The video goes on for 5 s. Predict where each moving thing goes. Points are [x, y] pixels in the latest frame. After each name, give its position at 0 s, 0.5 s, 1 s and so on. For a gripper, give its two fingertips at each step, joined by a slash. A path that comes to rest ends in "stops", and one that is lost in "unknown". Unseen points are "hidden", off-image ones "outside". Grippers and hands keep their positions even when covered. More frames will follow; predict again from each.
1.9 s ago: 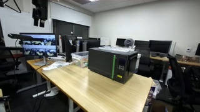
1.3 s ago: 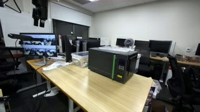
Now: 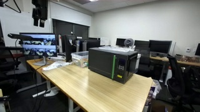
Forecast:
gripper: [41, 27]/[36, 26] [41, 27]/[36, 26] [42, 31]/[37, 30] [43, 36]/[40, 34] [46, 42]/[44, 39] [48, 48]/[47, 44] [54, 61]/[55, 56] [53, 71]/[57, 66] [55, 77]/[61, 71] [63, 79]/[69, 73] [61, 103]/[72, 95]

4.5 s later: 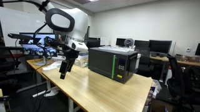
gripper: [62, 78]/[68, 72] [62, 102]/[72, 94] outside outside outside outside outside outside outside outside outside

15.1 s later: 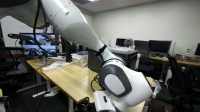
gripper: outside outside outside outside outside outside outside [82, 109]/outside [77, 111]/outside outside outside

